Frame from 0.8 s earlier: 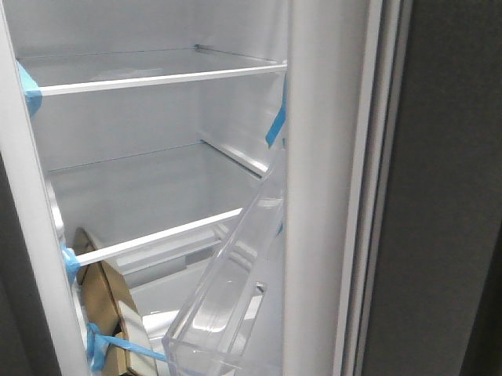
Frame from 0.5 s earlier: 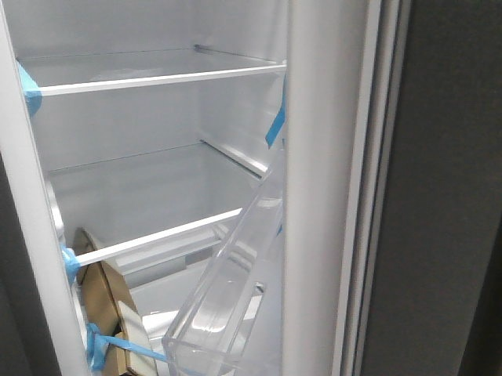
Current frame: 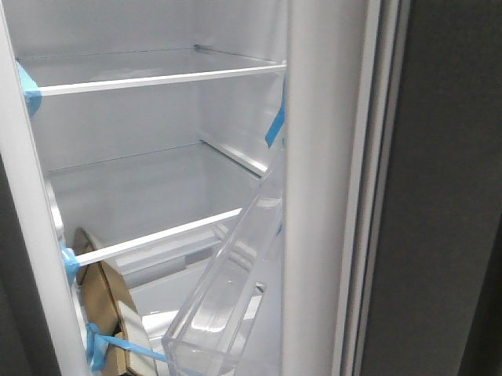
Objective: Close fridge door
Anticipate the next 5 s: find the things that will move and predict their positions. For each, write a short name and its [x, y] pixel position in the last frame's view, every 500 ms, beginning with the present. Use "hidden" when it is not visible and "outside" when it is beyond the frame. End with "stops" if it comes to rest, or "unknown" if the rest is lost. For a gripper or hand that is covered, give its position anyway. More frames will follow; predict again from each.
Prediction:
dark gray fridge door: [381, 196] [381, 196] [367, 195] [267, 186] [237, 184] [218, 183] stops

